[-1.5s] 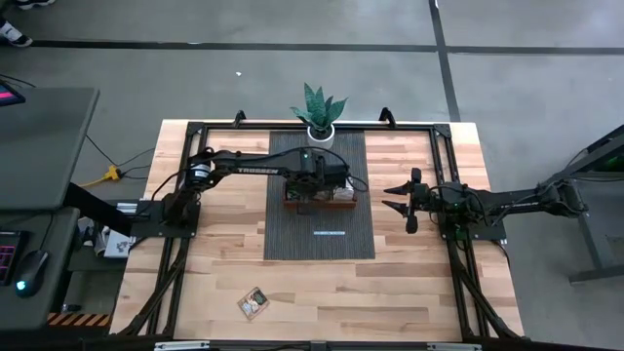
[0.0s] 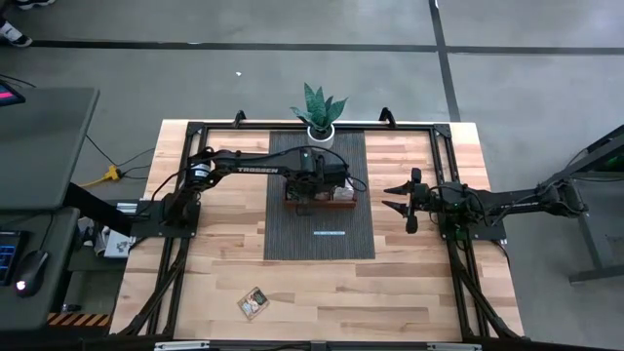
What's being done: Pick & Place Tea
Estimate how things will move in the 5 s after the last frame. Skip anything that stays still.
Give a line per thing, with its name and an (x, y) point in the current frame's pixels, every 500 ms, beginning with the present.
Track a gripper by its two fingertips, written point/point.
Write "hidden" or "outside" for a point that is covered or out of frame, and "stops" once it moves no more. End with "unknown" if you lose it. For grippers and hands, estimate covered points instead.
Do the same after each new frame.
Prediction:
robot's left gripper: (307, 188)/(307, 188) (307, 187)/(307, 191) (305, 179)/(305, 187) (299, 212)/(298, 220) (261, 259)/(257, 266) (244, 289)/(236, 293) (252, 292)/(244, 297) (262, 290)/(254, 295) (266, 291)/(257, 296) (269, 291)/(255, 300) (271, 287)/(258, 296)

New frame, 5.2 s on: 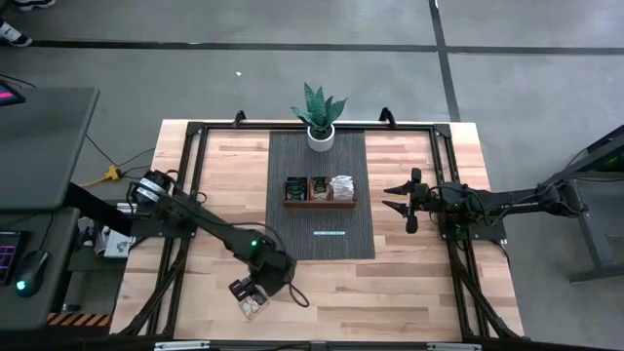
beige tea packet: (253, 303) (253, 303) (253, 303) (253, 303) (253, 303) (253, 303) (253, 303) (254, 303) (254, 305) (258, 302) (269, 291)
robot's left gripper: (272, 285)/(259, 294) (273, 284)/(259, 293) (271, 285)/(258, 294) (267, 287)/(255, 296) (261, 291)/(249, 300) (259, 293)/(247, 302) (260, 293)/(254, 298) (261, 293)/(258, 296) (259, 296)/(259, 296) (262, 292)/(262, 292) (270, 281)/(270, 281)

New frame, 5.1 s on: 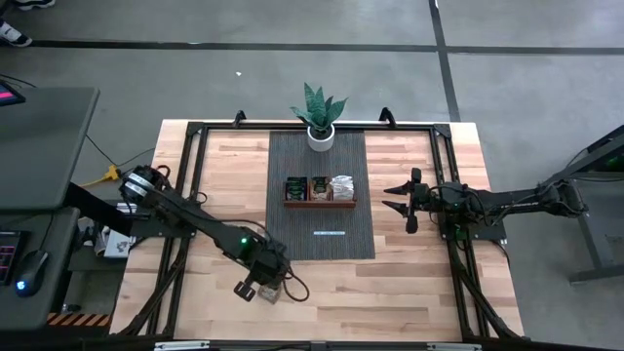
robot's left gripper: (271, 280)/(271, 280) (285, 260)/(285, 260) (298, 227)/(298, 227) (308, 200)/(308, 200) (312, 187)/(312, 187) (318, 185)/(318, 185) (317, 186)/(317, 186) (319, 190)/(319, 190) (318, 189)/(317, 190) (320, 176)/(320, 186) (319, 191)/(318, 202)

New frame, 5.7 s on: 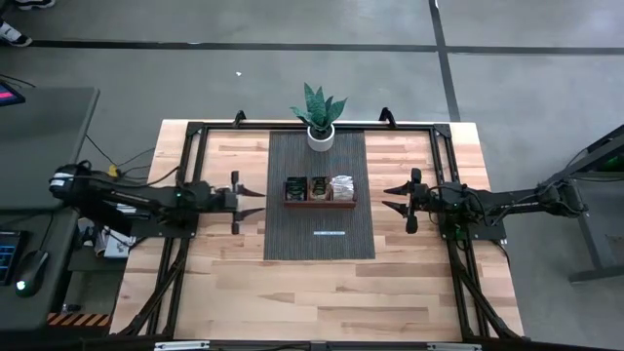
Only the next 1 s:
robot's left gripper: (268, 196)/(268, 208) (254, 203)/(252, 215) (241, 219)/(236, 231)

